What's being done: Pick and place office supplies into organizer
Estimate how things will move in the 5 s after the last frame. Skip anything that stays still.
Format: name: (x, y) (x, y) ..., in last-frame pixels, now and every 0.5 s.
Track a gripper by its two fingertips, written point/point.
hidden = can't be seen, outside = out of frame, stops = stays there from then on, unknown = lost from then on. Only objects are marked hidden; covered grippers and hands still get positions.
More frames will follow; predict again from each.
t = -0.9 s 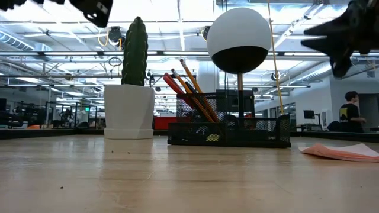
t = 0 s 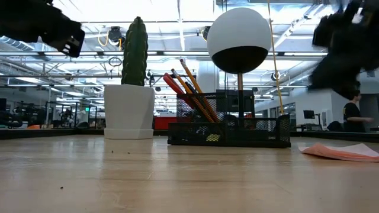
pink sticky note pad: (343, 153) (343, 153) (344, 153) (344, 154) (337, 148) (296, 117) (256, 86) (251, 90) (255, 112) (257, 138) (257, 138)
robot's left gripper: (80, 26)/(61, 13) (65, 22)/(43, 9) (65, 24)/(42, 12) (64, 26)/(42, 14) (64, 27)/(41, 15) (65, 19)/(43, 6) (65, 20)/(43, 6) (65, 20)/(43, 5) (65, 20)/(43, 6) (64, 24)/(42, 10) (79, 27)/(63, 13)
robot's right gripper: (306, 60)/(304, 72) (341, 102)/(345, 118) (356, 124)/(360, 141) (358, 126)/(361, 146) (372, 146)/(372, 149) (341, 110)/(341, 111) (282, 80)/(282, 80) (276, 82)/(276, 82) (275, 89)/(275, 90) (270, 85)/(272, 90) (264, 57)/(263, 62)

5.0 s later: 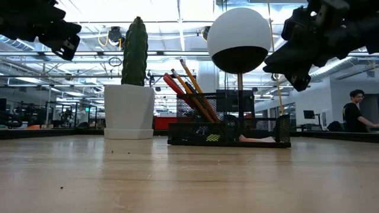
robot's left gripper: (79, 27)/(63, 13) (70, 26)/(49, 13) (62, 17)/(39, 4) (56, 19)/(35, 9) (65, 41)/(47, 34) (67, 49)/(50, 42) stops
robot's right gripper: (264, 57)/(263, 62) (276, 61)/(274, 64) (297, 48)/(293, 51) (313, 33)/(307, 36) (308, 51)/(304, 53) stops

